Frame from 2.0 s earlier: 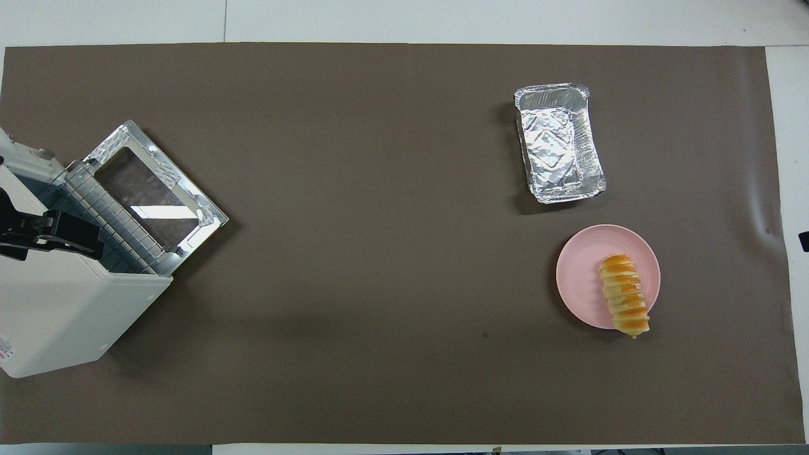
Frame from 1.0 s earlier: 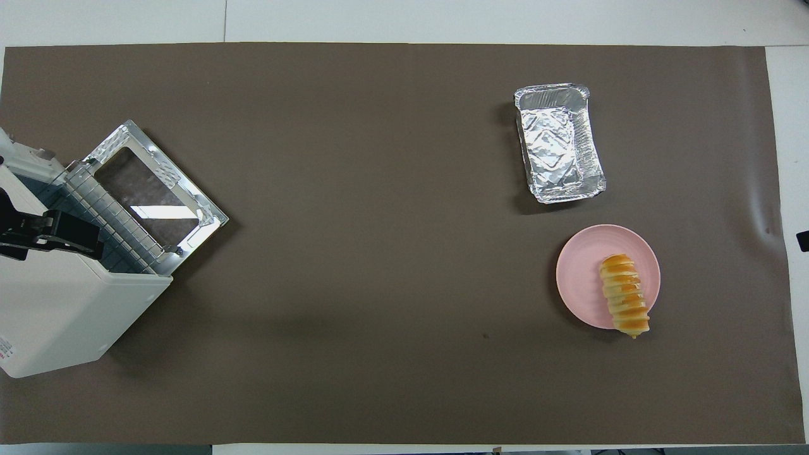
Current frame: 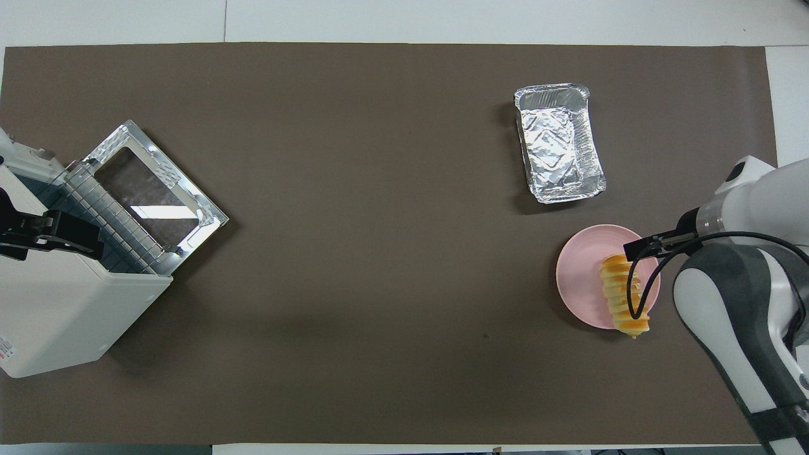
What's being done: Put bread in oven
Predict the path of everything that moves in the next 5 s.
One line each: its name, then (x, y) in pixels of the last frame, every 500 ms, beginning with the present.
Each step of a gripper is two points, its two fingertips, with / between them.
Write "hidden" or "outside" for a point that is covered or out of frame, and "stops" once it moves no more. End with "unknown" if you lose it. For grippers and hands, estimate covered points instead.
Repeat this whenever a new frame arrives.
golden ridged bread roll: (624, 296) (624, 296) (624, 296) (624, 296) (624, 296) (624, 296) (644, 261) (653, 217) (616, 169) (590, 146) (573, 140)
robot's right gripper: (694, 240)/(641, 251) (651, 241)/(605, 253) (645, 249)/(603, 265) (643, 255)/(601, 270) (629, 262)/(609, 268) (624, 264)/(617, 266) (645, 224)/(640, 225) (653, 169)/(647, 170) (613, 126)/(607, 127) (593, 113)/(588, 114) (578, 106)/(573, 107)

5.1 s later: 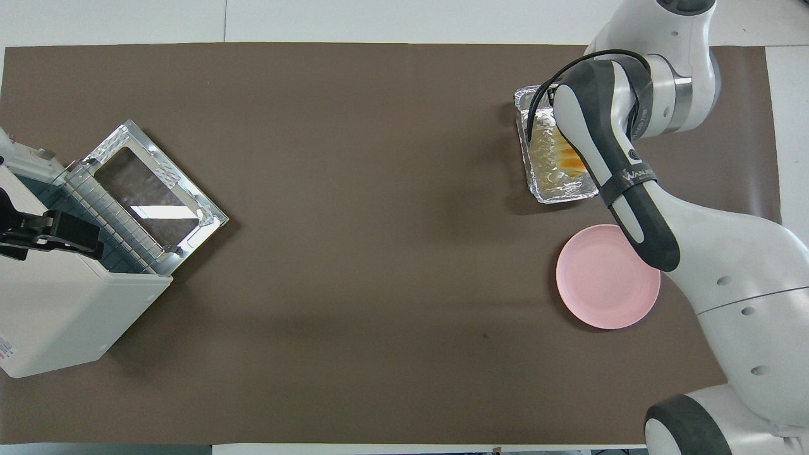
golden ridged bread roll: (570, 139) (558, 138) (550, 138) (544, 139) (544, 139) (544, 139) (544, 139) (545, 140) (516, 127) (409, 166) (365, 193)
aluminium foil tray: (559, 143) (559, 143) (559, 143) (558, 144) (557, 144) (557, 144) (557, 144) (556, 145) (527, 130) (416, 171) (369, 196)
robot's right gripper: (572, 106)/(567, 107) (561, 106)/(557, 107) (555, 107)/(547, 109) (588, 104)/(542, 112) (627, 103)/(579, 108) (618, 118)/(574, 125) (597, 132)/(582, 134) (590, 134)/(589, 134) (571, 118)/(570, 118) (452, 166)/(452, 166) (406, 194)/(405, 194)

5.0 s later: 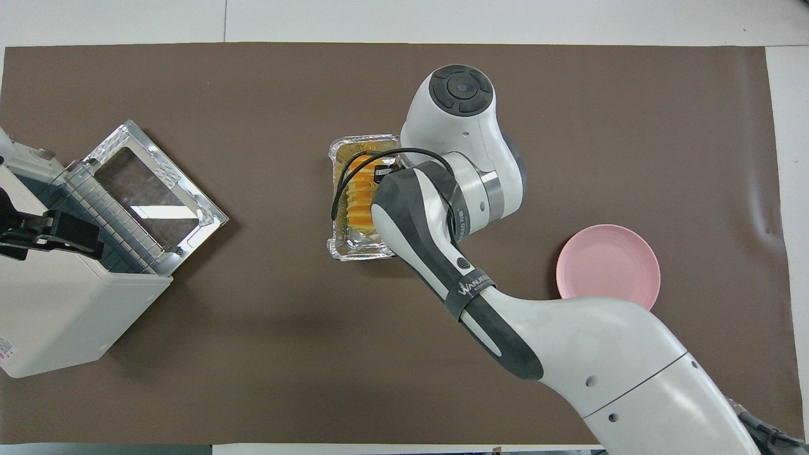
golden ridged bread roll: (363, 195) (363, 199) (366, 207) (369, 205) (369, 205) (369, 205) (369, 205) (369, 205) (369, 205) (369, 205) (324, 185)
aluminium foil tray: (367, 197) (367, 203) (369, 212) (374, 212) (374, 212) (374, 212) (374, 212) (374, 212) (374, 212) (374, 212) (326, 193)
robot's left gripper: (93, 249)/(22, 251) (93, 249)/(22, 251) (93, 249)/(22, 251) (93, 249)/(22, 251) (97, 254)/(26, 256) (173, 242)/(101, 232) (402, 187)/(345, 180) (441, 208)/(394, 202) (425, 218)/(394, 216) (410, 223)/(409, 223) (374, 187)/(373, 187)
robot's right gripper: (405, 195)/(405, 195) (402, 222)/(401, 222) (410, 207)/(409, 207) (424, 202)/(405, 197) (469, 180)/(425, 161) (625, 131)/(574, 118) (739, 139)/(678, 144) outside/(767, 192) outside/(775, 205) outside/(781, 210) outside/(779, 210)

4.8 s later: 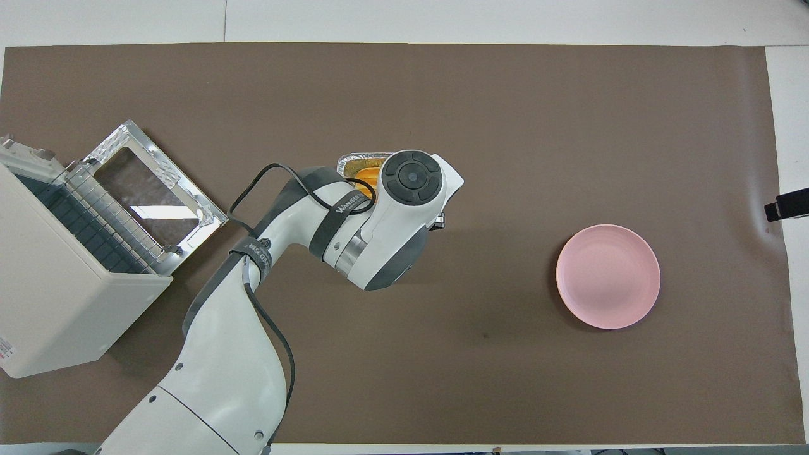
golden ridged bread roll: (368, 205) (250, 152) (189, 158) (82, 162) (80, 183) (94, 207) (80, 217) stops
aluminium foil tray: (373, 212) (247, 160) (190, 164) (82, 168) (81, 185) (98, 210) (82, 216) stops
robot's left gripper: (399, 211)/(398, 211) (300, 151)/(299, 151) (189, 143)/(188, 144) (124, 146)/(123, 146) (125, 170)/(125, 171) (137, 185)/(136, 185) (116, 195)/(115, 195) (116, 203)/(115, 204) (118, 199)/(113, 202) (135, 174)/(91, 196) (163, 129)/(109, 149)

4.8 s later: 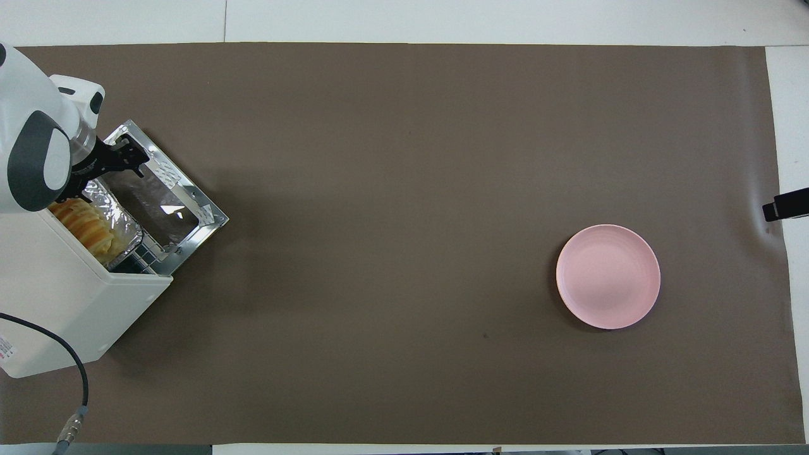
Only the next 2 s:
robot's left gripper: (148, 146)/(97, 168) (170, 135)/(110, 141) (138, 182)/(73, 173) (129, 210)/(62, 201) (128, 216)/(59, 211)

